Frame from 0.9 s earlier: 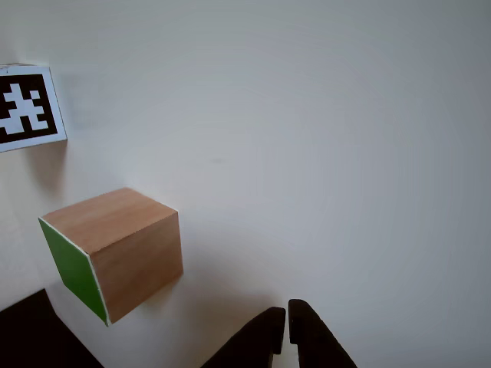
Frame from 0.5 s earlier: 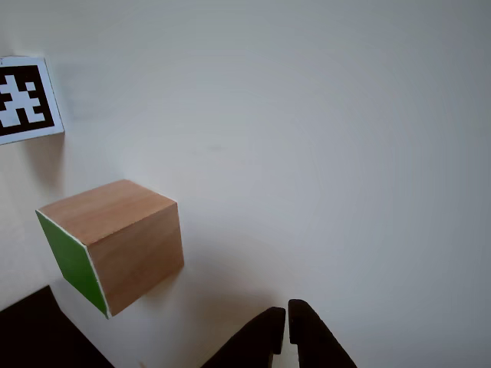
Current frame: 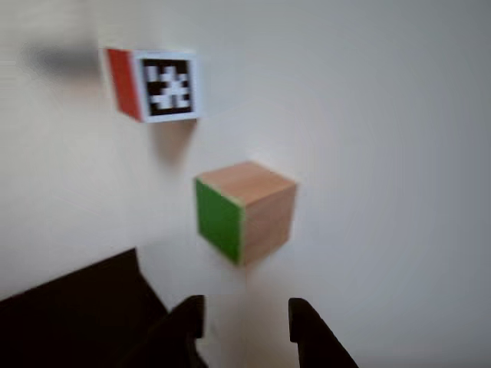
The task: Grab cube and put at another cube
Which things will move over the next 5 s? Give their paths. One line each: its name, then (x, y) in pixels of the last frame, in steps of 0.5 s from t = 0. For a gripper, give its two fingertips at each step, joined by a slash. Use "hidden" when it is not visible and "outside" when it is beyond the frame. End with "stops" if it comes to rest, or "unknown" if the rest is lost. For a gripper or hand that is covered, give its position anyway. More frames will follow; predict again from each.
wooden cube with green face: (245, 211) (234, 212) (223, 212) (199, 223) (181, 279) (179, 324) (203, 329) (208, 325) stops
black robot gripper: (200, 296)/(294, 299) (138, 302)/(295, 297) (75, 307)/(295, 294) (66, 311)/(295, 295) (63, 312)/(295, 296) (70, 313)/(295, 296) (105, 312)/(296, 295) (115, 311)/(296, 295) stops

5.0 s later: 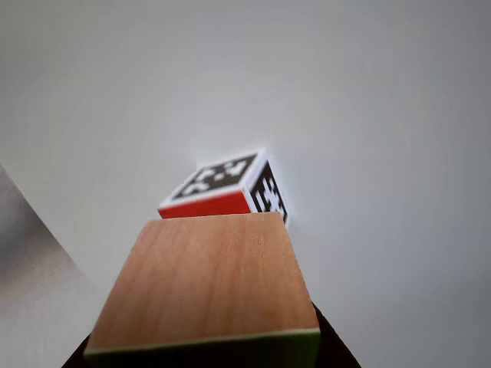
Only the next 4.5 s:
wooden cube with green face: (208, 325) (208, 325) (208, 325) (194, 333) (195, 275) (209, 216) (243, 156) (246, 112) (123, 131) (0, 149)
black robot gripper: (115, 311)/(296, 295) (115, 311)/(296, 295) (115, 311)/(296, 295) (99, 311)/(296, 294) (75, 311)/(296, 294) (59, 312)/(295, 295) (54, 315)/(295, 296) (70, 316)/(295, 297) (174, 312)/(294, 298) (278, 307)/(294, 300)

